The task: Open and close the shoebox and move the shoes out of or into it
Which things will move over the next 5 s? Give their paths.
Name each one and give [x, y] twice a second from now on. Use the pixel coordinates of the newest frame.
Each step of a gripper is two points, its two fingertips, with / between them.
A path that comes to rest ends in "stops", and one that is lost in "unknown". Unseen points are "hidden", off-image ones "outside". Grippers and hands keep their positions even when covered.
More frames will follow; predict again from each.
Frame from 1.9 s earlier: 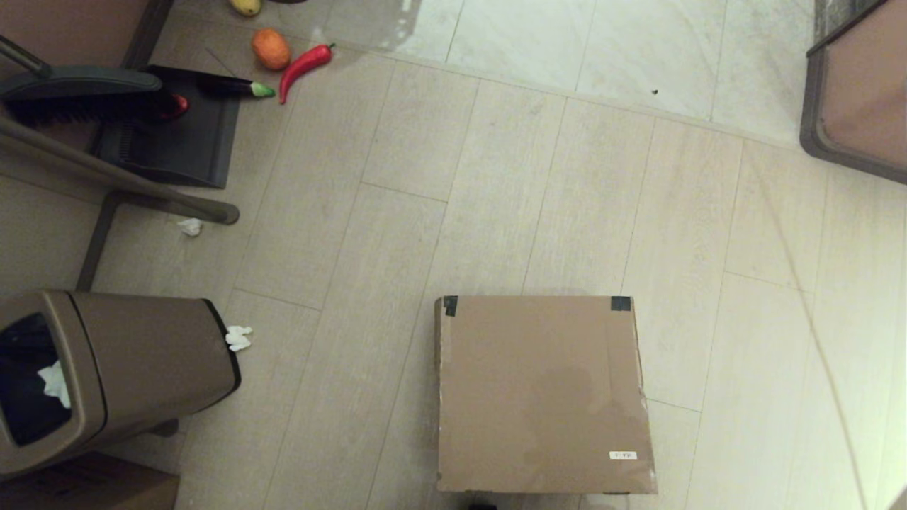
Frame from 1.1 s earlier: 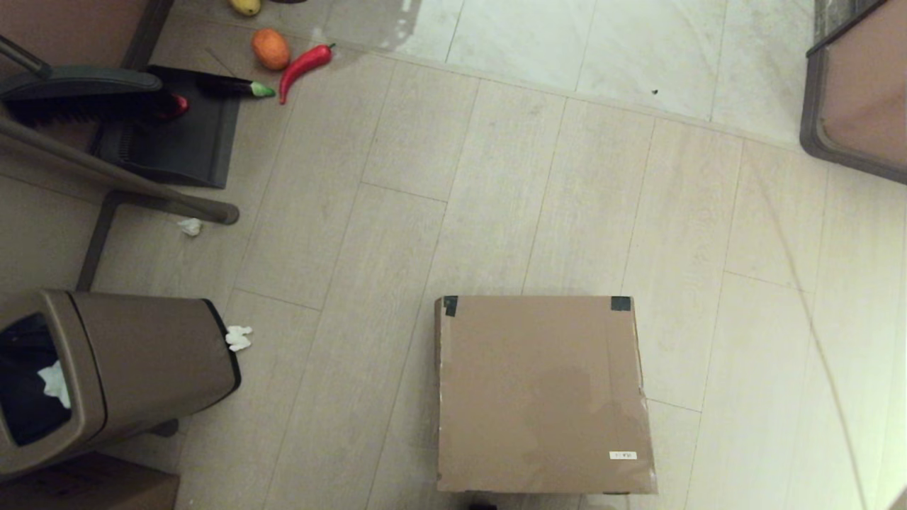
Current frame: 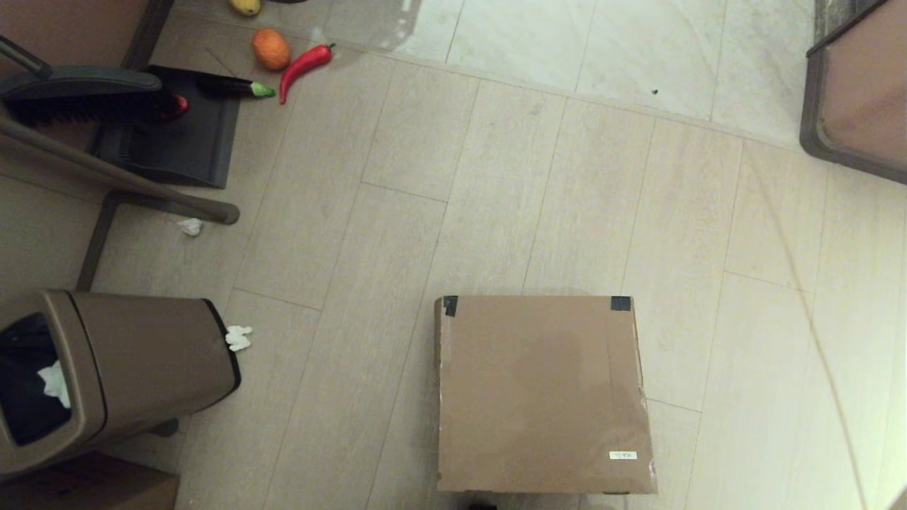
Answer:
brown cardboard shoebox: [543, 394] [543, 394] [543, 394] [543, 394] [543, 394] [543, 394] [531, 395] [517, 376] [507, 363] stops
robot's left gripper: outside [181, 482]/[183, 483] [275, 419]/[277, 420] [379, 365]/[381, 366] [415, 363]/[416, 363] [423, 361]/[425, 361] [425, 362]/[426, 362] [413, 331]/[415, 331] [397, 304]/[398, 303] [396, 323]/[397, 323] [405, 344]/[406, 344]
robot's right gripper: outside [833, 421]/[836, 422] [726, 384]/[728, 385] [700, 392]/[702, 393] [686, 397]/[687, 397] [658, 391]/[660, 392] [620, 393]/[621, 394] [602, 367]/[604, 368] [593, 317]/[594, 317] [606, 335]/[607, 336] [592, 354]/[593, 355]

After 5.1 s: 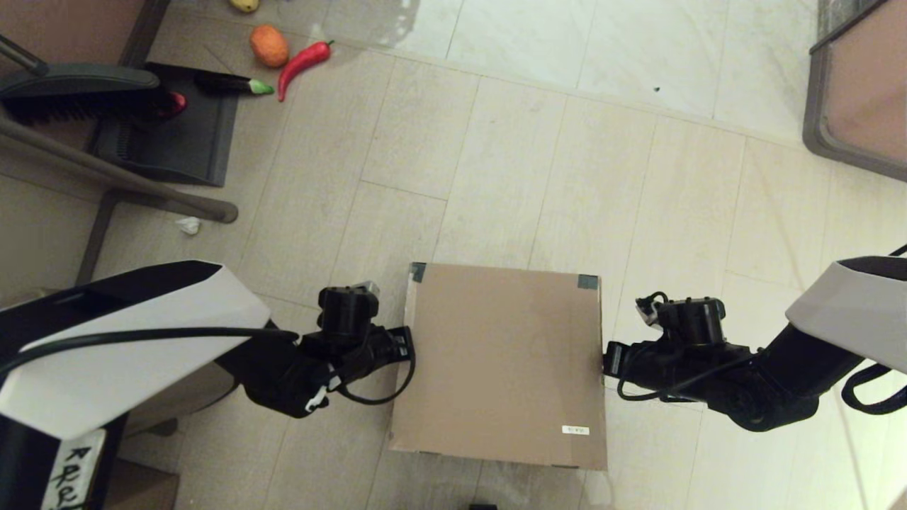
brown cardboard shoebox: [502, 366] [507, 362] [511, 356] [514, 349] [516, 348] [513, 337] [513, 331] [514, 315] [510, 299] [508, 291] [497, 264]
robot's left gripper: [405, 344]/[406, 344] [402, 341]/[404, 340] [398, 329]/[400, 329] [394, 309]/[395, 308] [393, 295]/[395, 295] [395, 272]/[397, 272] [395, 265]/[397, 265] [389, 264]/[390, 264] [368, 257]/[369, 256] [334, 243]/[335, 242] [318, 243]/[320, 242]
robot's right gripper: [592, 356]/[593, 356] [596, 346]/[597, 347] [606, 334]/[607, 335] [612, 327]/[613, 329] [612, 331]/[613, 332] [612, 323]/[613, 325] [608, 320]/[609, 322] [607, 297]/[608, 299] [608, 285]/[608, 287] [610, 259]/[610, 261] [613, 188]/[613, 191]

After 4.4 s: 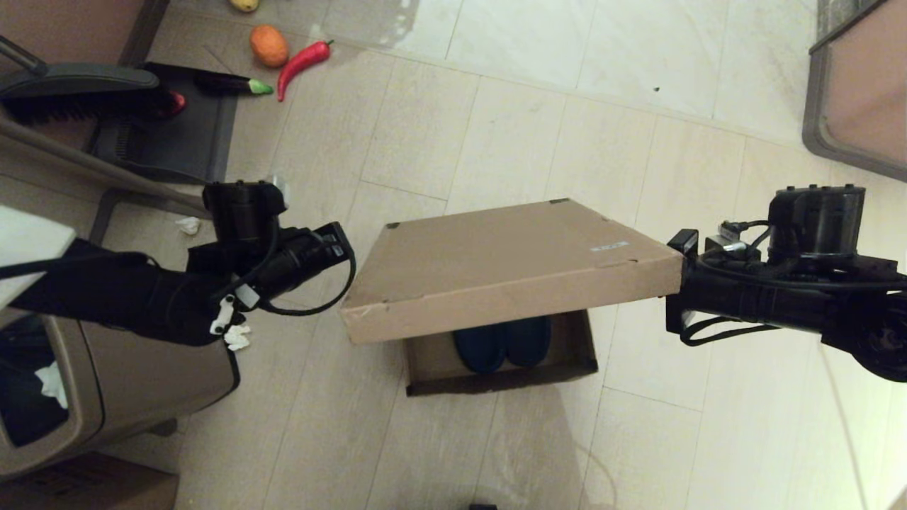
brown cardboard shoebox: [510, 296] [500, 270] [489, 243] [482, 229] [483, 237] [483, 237] [483, 237] [483, 237] [482, 234] [481, 231] [480, 220]
blue slipper: [471, 299] [471, 299] [471, 299] [471, 299] [471, 299] [471, 299] [471, 299] [471, 299] [469, 297] [468, 295] [465, 280]
blue slipper: [522, 293] [522, 293] [522, 293] [522, 293] [522, 293] [522, 293] [522, 293] [522, 293] [520, 292] [518, 289] [518, 274]
robot's left gripper: [341, 246]/[343, 246] [320, 241]/[321, 240] [312, 251]/[313, 250] [248, 279]/[250, 278] [212, 283]/[214, 282] [196, 300]/[199, 299] [159, 308]/[162, 307] [159, 308]/[161, 308] [161, 313]/[164, 313] [157, 312]/[160, 311] [152, 317]/[155, 317]
robot's right gripper: [609, 265]/[610, 267] [613, 206]/[613, 209] [600, 154]/[600, 157] [574, 207]/[575, 208] [564, 273]/[566, 274] [511, 290]/[523, 290] [483, 293]/[519, 290] [472, 298]/[514, 289] [475, 292]/[511, 286] [483, 286]/[500, 283] [485, 282]/[501, 279]

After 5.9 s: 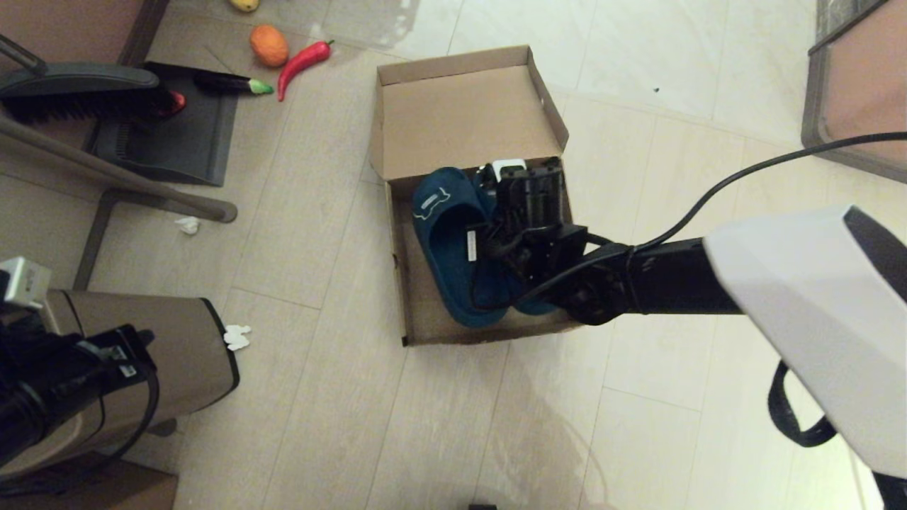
blue slipper: [459, 246] [537, 244] [615, 241] [655, 246] [625, 256] [615, 255] stops
blue slipper: [519, 239] [602, 242] [685, 245] [722, 254] [680, 260] [669, 258] stops
robot's left gripper: [140, 343]/[143, 342] [144, 354]/[147, 353] [147, 358]/[150, 357] [151, 357]/[153, 356] [155, 364]/[158, 363] [163, 361]/[165, 360] [184, 352]/[187, 351] [186, 339]/[188, 338] [190, 333]/[192, 331] [186, 332]/[189, 331] [180, 332]/[182, 331]
robot's right gripper: [483, 221]/[494, 220] [572, 184]/[582, 185] [676, 183]/[687, 184] [684, 233]/[694, 234] [645, 243]/[666, 247] [631, 238]/[675, 244] [535, 233]/[587, 234] [486, 277]/[538, 273] [455, 334]/[507, 323] [420, 380]/[480, 363] [457, 343]/[516, 332]

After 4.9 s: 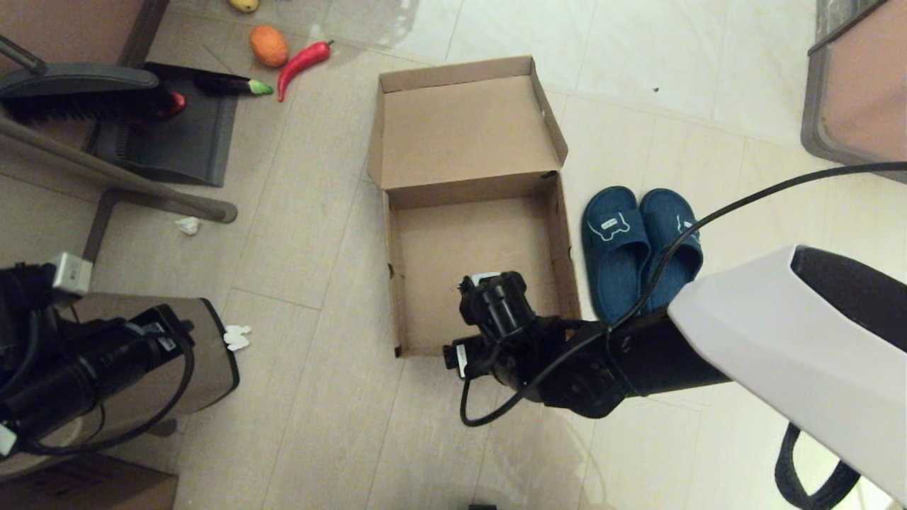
brown cardboard shoebox: [475, 208] [475, 211] [480, 222] [480, 226] [482, 233] [483, 241] stops
robot's left gripper: [181, 333]/[183, 332] [175, 327]/[177, 325] [175, 327]/[177, 326] [173, 329]/[175, 328] [172, 330]/[174, 329] [173, 331]/[175, 330] [174, 339]/[177, 338] [177, 343]/[180, 342] [190, 345]/[192, 344] stops
robot's right gripper: [444, 345]/[504, 333] [463, 360]/[518, 349] [471, 379]/[527, 365] [465, 351]/[522, 341] [484, 369]/[537, 358] [477, 368]/[533, 359] [542, 269]/[593, 271] [691, 258]/[697, 259] [670, 262]/[708, 267] [646, 263]/[693, 268] [638, 254]/[688, 261]

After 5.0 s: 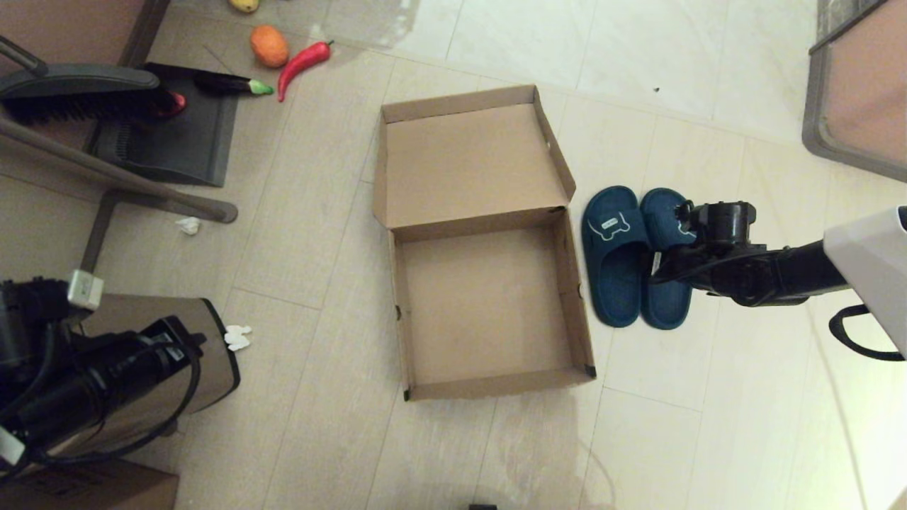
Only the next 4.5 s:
blue slipper: [615, 255] [615, 255] [622, 242] [629, 227] [611, 224] [534, 264] [486, 309] [465, 317] [462, 310] [462, 301]
blue slipper: [669, 258] [669, 258] [680, 247] [693, 236] [680, 234] [608, 268] [553, 307] [524, 313] [517, 307] [513, 296]
robot's right gripper: [638, 254]/[688, 261] [635, 243]/[673, 248] [649, 243]/[656, 244] [664, 232]/[672, 233] [658, 191]/[667, 193] [556, 244]/[566, 245] [511, 289]/[520, 289] [487, 296]/[495, 296] [485, 295]/[496, 295] [471, 275]/[509, 275]

